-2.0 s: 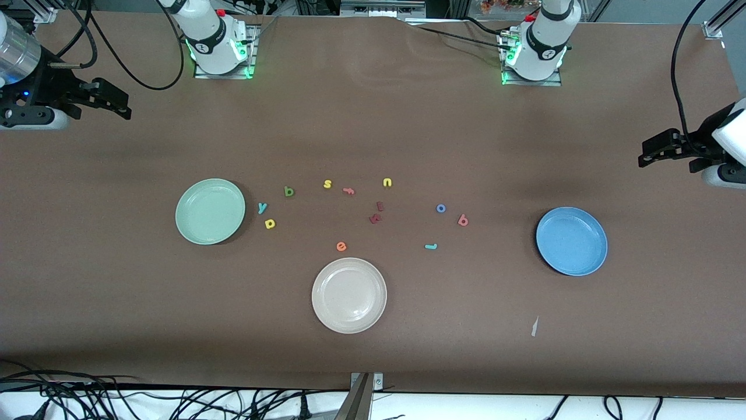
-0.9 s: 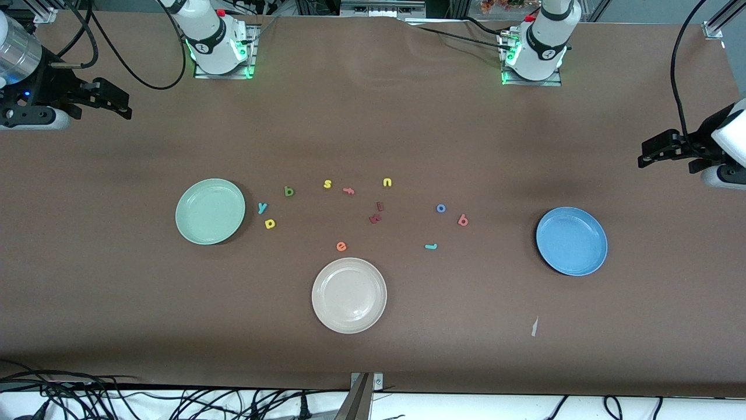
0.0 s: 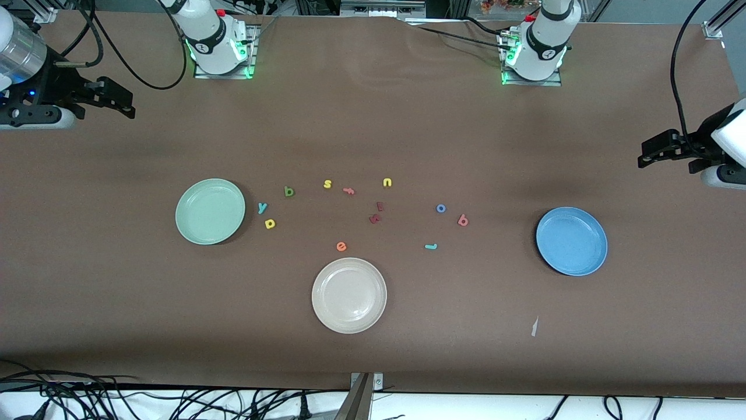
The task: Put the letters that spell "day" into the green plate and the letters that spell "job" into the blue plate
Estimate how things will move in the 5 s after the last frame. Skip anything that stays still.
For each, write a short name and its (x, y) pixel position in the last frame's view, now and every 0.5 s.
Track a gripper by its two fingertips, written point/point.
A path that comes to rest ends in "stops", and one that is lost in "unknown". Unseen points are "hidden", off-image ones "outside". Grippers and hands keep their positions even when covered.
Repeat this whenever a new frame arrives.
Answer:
robot's left gripper: (640, 163)/(688, 167) (640, 163)/(688, 168) (640, 163)/(687, 168) (639, 163)/(686, 168) (639, 163)/(686, 168) (638, 163)/(685, 168) (638, 163)/(685, 168) (619, 175)/(661, 181) (581, 205)/(620, 212) (502, 226)/(538, 234) (463, 223)/(494, 232)
robot's right gripper: (87, 115)/(132, 114) (93, 116)/(138, 115) (95, 118)/(141, 116) (97, 119)/(142, 118) (97, 120)/(142, 118) (98, 120)/(143, 118) (99, 120)/(144, 119) (112, 134)/(156, 131) (152, 167)/(193, 162) (206, 214)/(240, 208) (242, 232)/(273, 224)

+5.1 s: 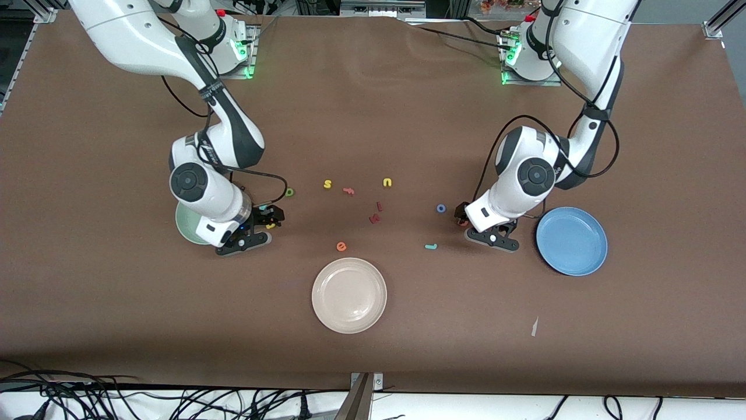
yellow letter a: (270, 224) (270, 224) hidden hidden hidden hidden hidden (221, 219) stops
red letter b: (463, 220) hidden hidden hidden hidden hidden hidden hidden (563, 239) stops
robot's left gripper: (462, 221)/(492, 230) (452, 214)/(481, 223) (452, 213)/(476, 221) (458, 218)/(471, 222) (460, 220)/(469, 223) (507, 226)/(517, 230) (568, 227)/(577, 233) (545, 223)/(572, 240) (472, 228)/(502, 236) (437, 219)/(467, 223) (428, 204)/(454, 206)
robot's right gripper: (247, 233)/(278, 224) (258, 228)/(286, 219) (262, 225)/(283, 219) (269, 224)/(277, 222) (267, 225)/(276, 222) (219, 219)/(228, 215) (205, 212)/(226, 206) (235, 202)/(255, 203) (253, 202)/(271, 206) stops

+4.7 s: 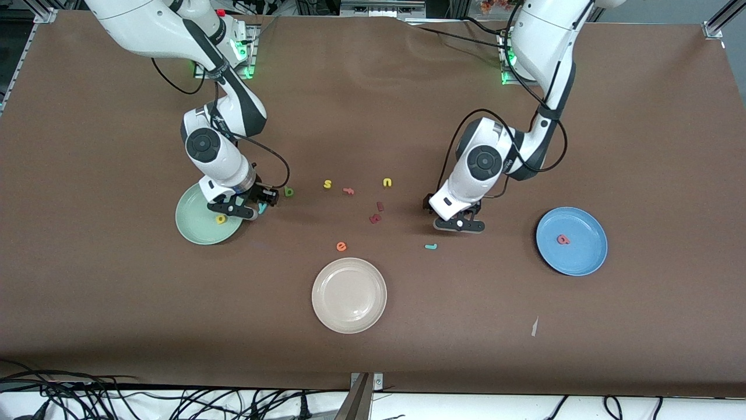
teal letter y: (262, 208) (262, 208) (262, 208) (262, 208) (261, 208) (248, 207) (238, 207) (233, 211) stops
robot's left gripper: (431, 210)/(460, 213) (430, 205)/(455, 206) (432, 206)/(452, 206) (435, 205)/(445, 206) (441, 207)/(449, 207) (508, 220)/(517, 221) (566, 224)/(576, 228) (551, 229)/(580, 243) (478, 250)/(510, 247) (438, 260)/(457, 237) (424, 264)/(433, 238)
robot's right gripper: (256, 201)/(272, 204) (256, 201)/(272, 204) (256, 202)/(271, 205) (257, 203)/(268, 205) (258, 204)/(266, 206) (255, 206)/(263, 207) (229, 203)/(237, 203) (215, 201)/(232, 202) (239, 198)/(256, 200) (276, 191)/(292, 193) (279, 192)/(295, 193)

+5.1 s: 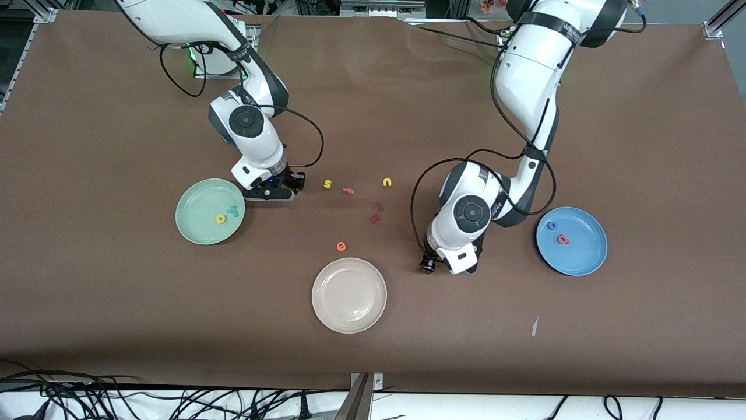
green letter d: hidden hidden hidden hidden hidden (269, 200) (229, 206) (203, 210) stops
robot's left gripper: (422, 264)/(429, 240) (424, 258)/(430, 238) (427, 250)/(430, 241) (450, 244)/(452, 241) (530, 231)/(534, 230) (583, 233)/(587, 234) (575, 239)/(597, 244) (587, 233)/(625, 239) (618, 213)/(659, 213) (653, 161)/(699, 163) (634, 144)/(680, 148)
robot's right gripper: (278, 192)/(295, 192) (283, 189)/(300, 188) (285, 188)/(299, 188) (289, 189)/(295, 189) (290, 190)/(293, 189) (264, 195)/(267, 194) (199, 205)/(203, 204) (182, 197)/(206, 196) (151, 180)/(189, 181) (98, 152)/(142, 150) (81, 145)/(124, 141)

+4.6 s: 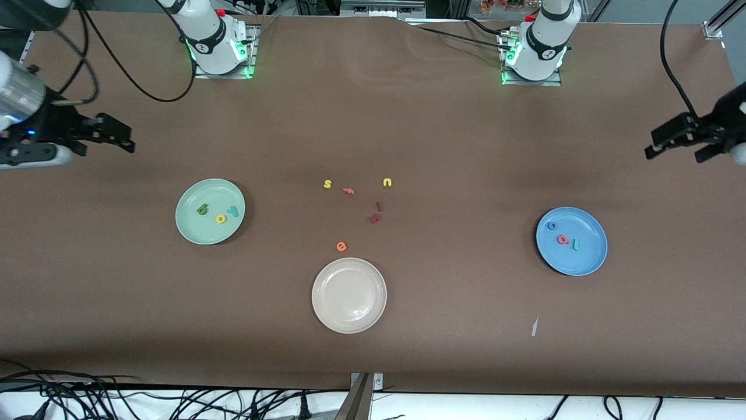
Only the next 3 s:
robot's left gripper: (648, 155)/(695, 158) (634, 145)/(680, 149) (641, 145)/(688, 149) stops

